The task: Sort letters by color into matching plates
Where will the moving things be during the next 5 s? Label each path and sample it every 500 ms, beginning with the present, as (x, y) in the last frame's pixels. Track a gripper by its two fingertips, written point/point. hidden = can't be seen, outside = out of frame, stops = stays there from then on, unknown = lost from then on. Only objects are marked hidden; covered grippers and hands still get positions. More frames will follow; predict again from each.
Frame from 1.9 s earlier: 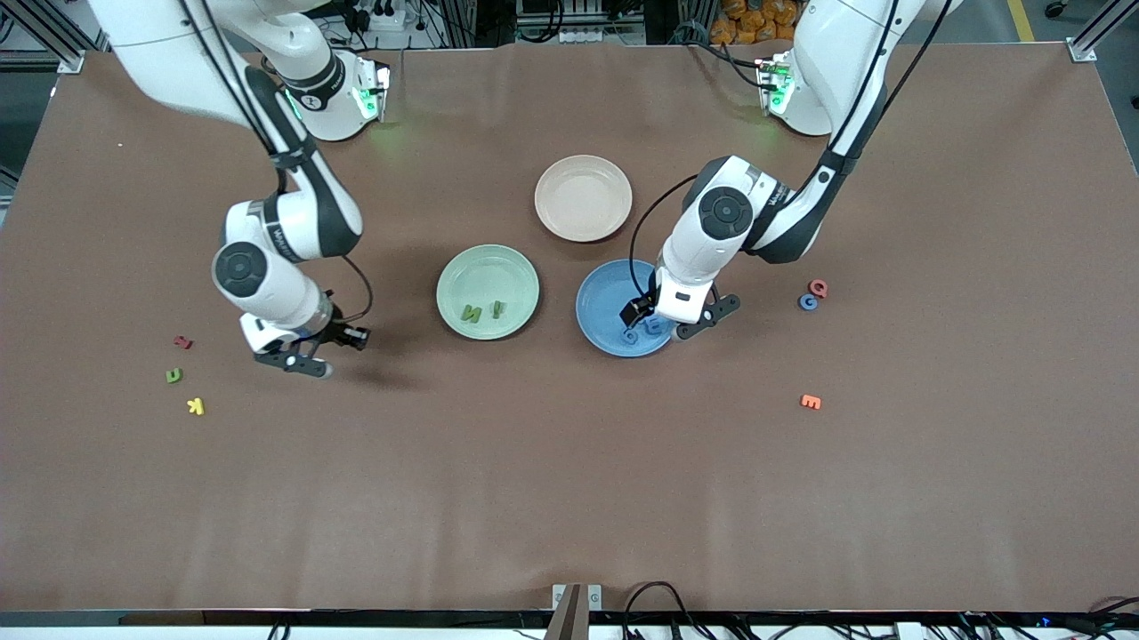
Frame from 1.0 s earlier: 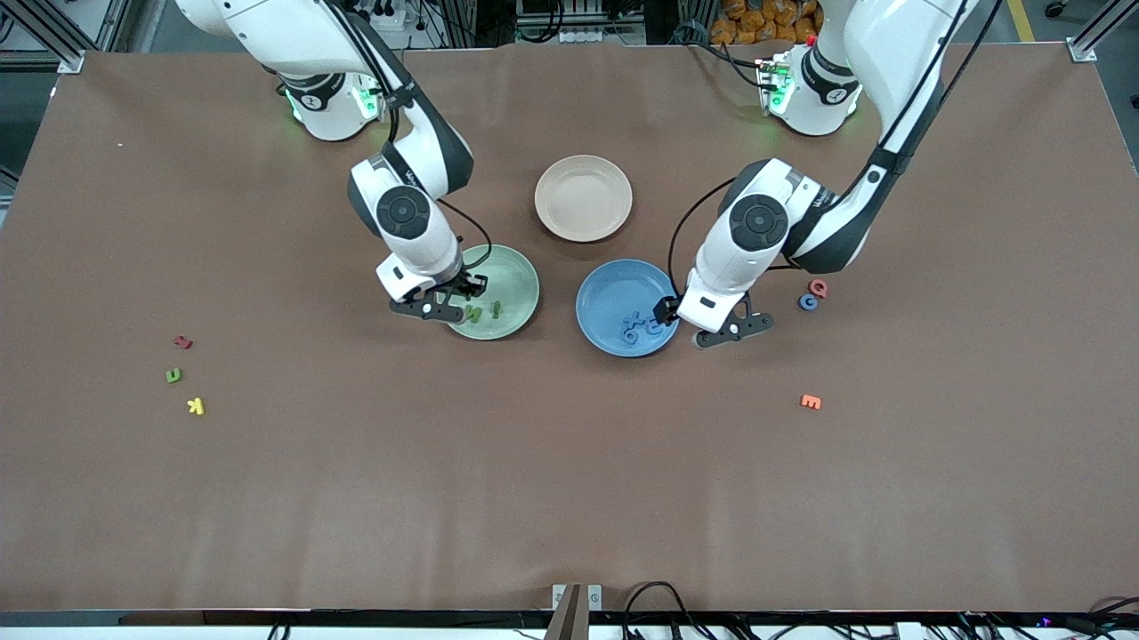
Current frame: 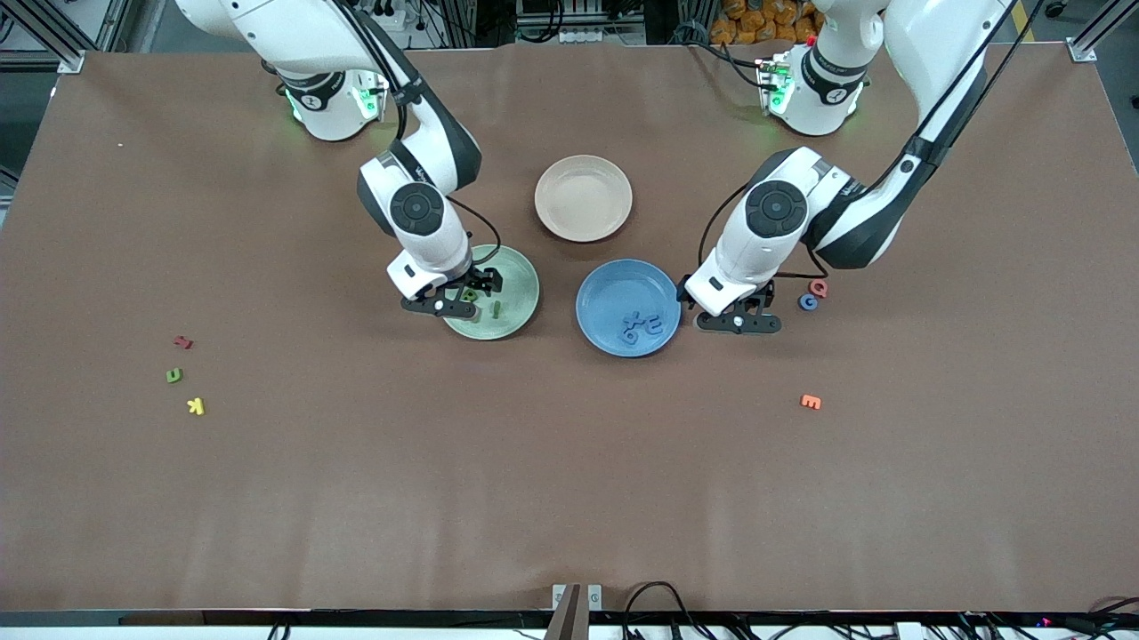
robot's left gripper: (691, 305)/(740, 308) (709, 305)/(758, 316) (726, 298)/(771, 317) (747, 292)/(791, 313) (758, 297)/(801, 317) (767, 297)/(808, 318) (782, 298)/(822, 320) (784, 300)/(821, 320) (783, 297)/(819, 317) (784, 295)/(818, 314) (794, 302)/(812, 312)
robot's right gripper: (442, 286)/(487, 291) (374, 328)/(421, 323) (291, 354)/(338, 345) (223, 362)/(271, 346) (162, 361)/(210, 339) (141, 372)/(189, 350) (144, 387)/(192, 366) stops

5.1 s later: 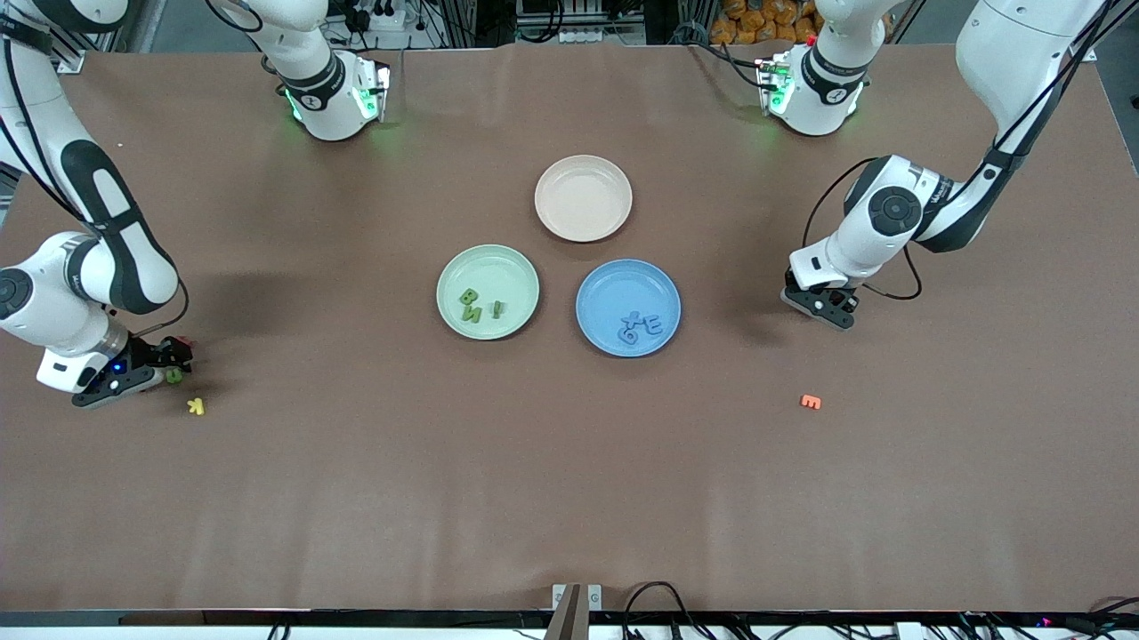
robot's left gripper: (796, 303)/(811, 311) (798, 305)/(813, 313) (801, 312)/(817, 319) (767, 312)/(783, 319) (721, 303)/(738, 308) (685, 294)/(702, 297) (661, 288)/(678, 290) (639, 292)/(657, 292) (624, 299)/(668, 296) (658, 313)/(706, 312) (727, 311)/(780, 315)
robot's right gripper: (143, 386)/(186, 369) (148, 389)/(187, 373) (154, 390)/(189, 375) (153, 388)/(184, 375) (156, 388)/(180, 378) (158, 388)/(175, 381) (159, 390)/(173, 384) (159, 390)/(173, 384) (166, 392)/(180, 387) (190, 390)/(203, 386) (252, 380)/(265, 377)

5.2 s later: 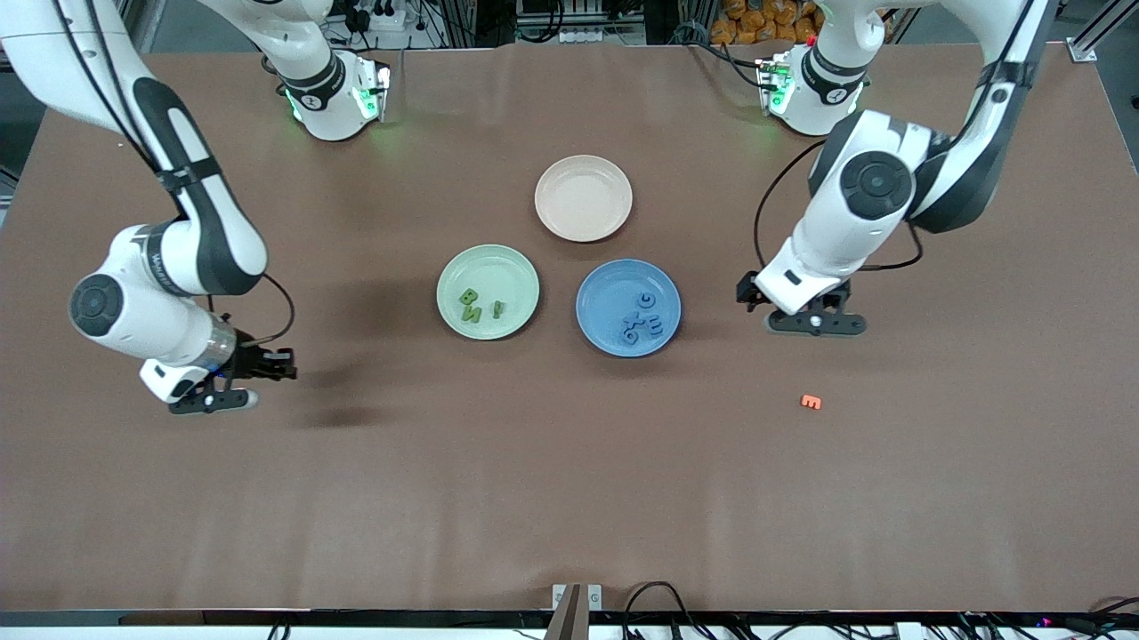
robot's left gripper: (753, 307)/(808, 310) (812, 291)/(874, 287) (867, 281)/(935, 273) (923, 264)/(992, 252) (945, 246)/(1017, 234) (955, 249)/(1026, 236) (983, 279)/(1052, 263) (972, 284)/(1042, 268) (979, 281)/(1055, 272) stops
robot's right gripper: (283, 375)/(296, 373) (377, 354)/(390, 354) (446, 322)/(459, 322) (481, 299)/(493, 298) (472, 301)/(498, 299) (434, 319)/(481, 317) (343, 365)/(391, 362) (244, 386)/(293, 385) (206, 387)/(255, 388) (148, 378)/(201, 383) (73, 328)/(135, 334)

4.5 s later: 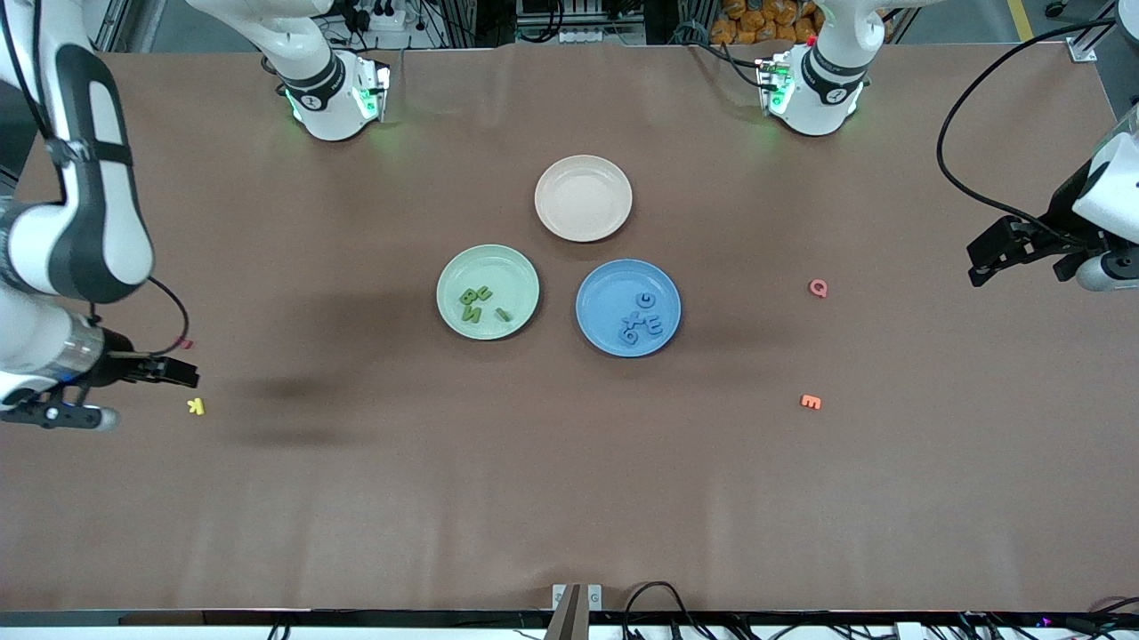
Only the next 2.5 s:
robot's right gripper: (141, 377)/(196, 381) (69, 322)/(132, 329) (42, 258)/(110, 267) (31, 226)/(102, 233) (49, 230)/(119, 237) (43, 232)/(114, 240)

